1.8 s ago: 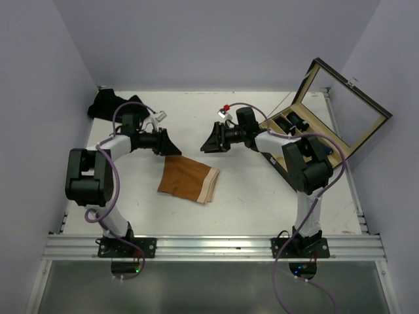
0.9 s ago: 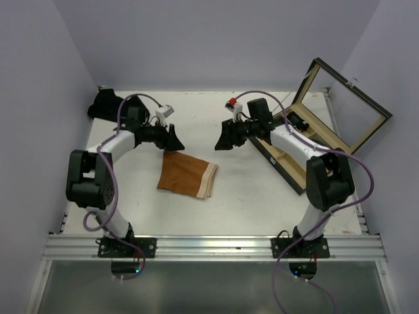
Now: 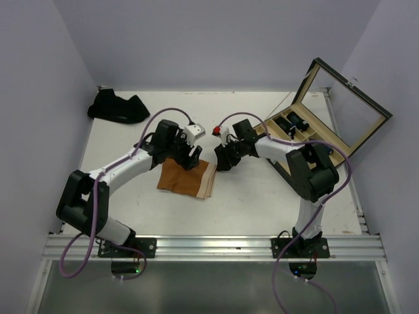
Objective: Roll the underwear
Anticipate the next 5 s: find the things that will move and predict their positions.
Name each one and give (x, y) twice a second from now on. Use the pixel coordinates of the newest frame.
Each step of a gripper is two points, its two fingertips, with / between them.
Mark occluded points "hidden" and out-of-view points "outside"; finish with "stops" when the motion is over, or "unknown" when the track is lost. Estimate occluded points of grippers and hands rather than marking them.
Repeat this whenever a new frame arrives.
brown underwear with beige waistband: (187, 175) (183, 175) (182, 176) (179, 174) (177, 173) (176, 173) (175, 174) (176, 174) (178, 173) stops
robot's left gripper: (189, 153)/(199, 164) (189, 158)/(198, 170) (197, 164)/(206, 179) (196, 169)/(203, 179) (196, 168)/(201, 173) (195, 165)/(206, 178) (191, 143)/(202, 155) (173, 169)/(176, 171) (172, 170)/(177, 173) (175, 154)/(181, 158) (164, 158)/(168, 156)
robot's right gripper: (217, 170)/(222, 164) (211, 170)/(215, 165) (209, 171)/(212, 169) (207, 169)/(208, 168) (204, 167)/(204, 167) (204, 167)/(204, 167) (212, 173)/(213, 173) (196, 164)/(196, 164) (198, 169)/(199, 169) (194, 156)/(196, 156) (192, 158)/(195, 160)

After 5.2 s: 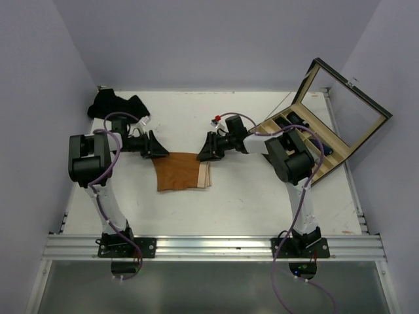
robot's left gripper: (165, 154)/(169, 153) (171, 168)/(174, 170) (170, 173)/(174, 174) (184, 154)/(188, 164) (192, 141)/(199, 151) (192, 140)/(202, 149) (194, 141)/(203, 149) (199, 144)/(209, 154) (196, 150)/(206, 160) (197, 152)/(207, 161) (198, 153)/(207, 161)
robot's right gripper: (197, 159)/(201, 160) (193, 161)/(196, 162) (198, 176)/(202, 177) (211, 175)/(212, 176) (211, 175)/(212, 176) (208, 176)/(208, 176) stops

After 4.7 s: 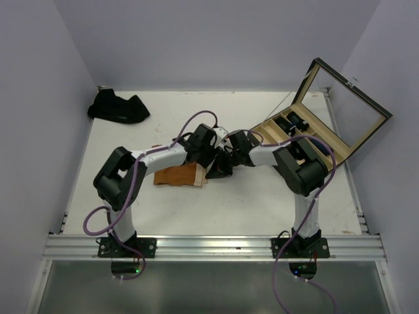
robot's left gripper: (198, 152)/(208, 161) (198, 155)/(205, 162) (198, 158)/(207, 167) (201, 162)/(205, 166) (201, 160)/(202, 161) (203, 160)/(203, 160) (203, 159)/(203, 160) (206, 154)/(206, 154) (202, 150)/(209, 156) (189, 131)/(197, 140) (179, 165)/(184, 167)
robot's right gripper: (207, 177)/(207, 178) (207, 178)/(207, 178) (207, 178)/(207, 178) (207, 178)/(207, 178) (207, 178)/(207, 178) (207, 178)/(207, 178) (207, 178)/(207, 178) (207, 178)/(207, 178) (209, 178)/(209, 178) (216, 177)/(217, 177) (200, 149)/(201, 149)

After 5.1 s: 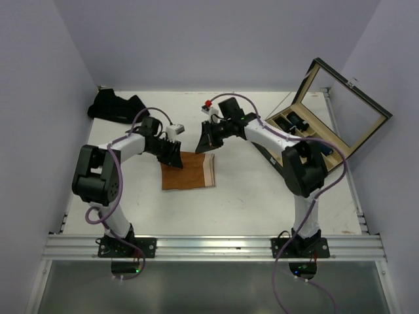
brown underwear with beige waistband: (187, 169) (190, 168) (192, 168) (193, 169) (196, 170) (196, 170) (196, 171) (195, 178) (193, 186) (192, 188) (191, 185)
robot's left gripper: (178, 165)/(183, 167) (174, 165)/(178, 166) (175, 162)/(178, 165) (177, 181)/(180, 182) (170, 159)/(173, 167) (186, 181)/(185, 188) (185, 184)/(185, 186) (183, 191)/(183, 191) (178, 202)/(178, 202) (183, 188)/(183, 188) (184, 174)/(184, 174)
robot's right gripper: (197, 152)/(197, 152) (209, 164)/(210, 164) (201, 156)/(203, 156) (208, 179)/(209, 179) (197, 166)/(198, 166) (201, 173)/(203, 173) (202, 175)/(204, 175) (201, 184)/(202, 184) (193, 164)/(195, 164) (196, 179)/(197, 178) (196, 180)/(197, 179)

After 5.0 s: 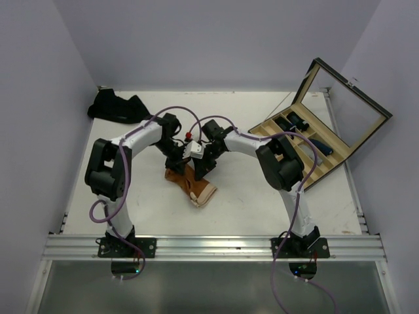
brown underwear with beige waistband: (191, 184) (192, 182) (193, 180) (194, 179) stops
robot's left gripper: (184, 174)/(184, 174) (188, 169)/(188, 169) (190, 169)/(190, 169) (191, 169)/(191, 169) (191, 169)/(191, 169) (192, 169)/(192, 170) (192, 169)/(192, 170) (192, 170)/(192, 170) (190, 163)/(192, 169) (175, 148)/(178, 161) (186, 162)/(185, 174)
robot's right gripper: (196, 180)/(197, 179) (196, 181)/(197, 181) (203, 180)/(206, 179) (209, 159)/(212, 158) (184, 181)/(193, 168) (188, 183)/(201, 169) (194, 193)/(203, 183) (209, 184)/(210, 183) (211, 195)/(211, 195) stops

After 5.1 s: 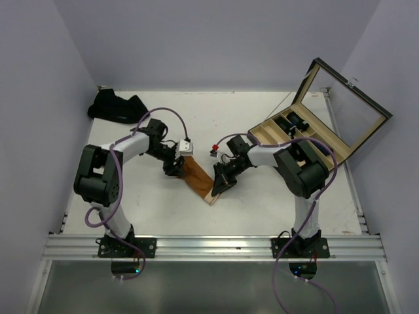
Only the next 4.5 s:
brown underwear with beige waistband: (197, 178) (198, 178) (198, 179) (199, 178) (198, 176) (195, 176) (193, 175) (193, 172) (194, 168) (194, 167)
robot's left gripper: (186, 166)/(185, 176) (192, 157)/(192, 157) (193, 165)/(193, 165) (190, 165)/(190, 165) (189, 165)/(189, 165) (183, 155)/(188, 160) (181, 145)/(183, 148) (186, 166)/(189, 166) (185, 160)/(188, 161) (186, 160)/(188, 162)
robot's right gripper: (213, 195)/(213, 195) (212, 195)/(212, 195) (213, 196)/(213, 196) (216, 192)/(217, 192) (220, 189)/(221, 189) (215, 190)/(216, 190) (212, 191)/(213, 191) (210, 191)/(214, 193) (212, 174)/(213, 173) (193, 174)/(193, 174)

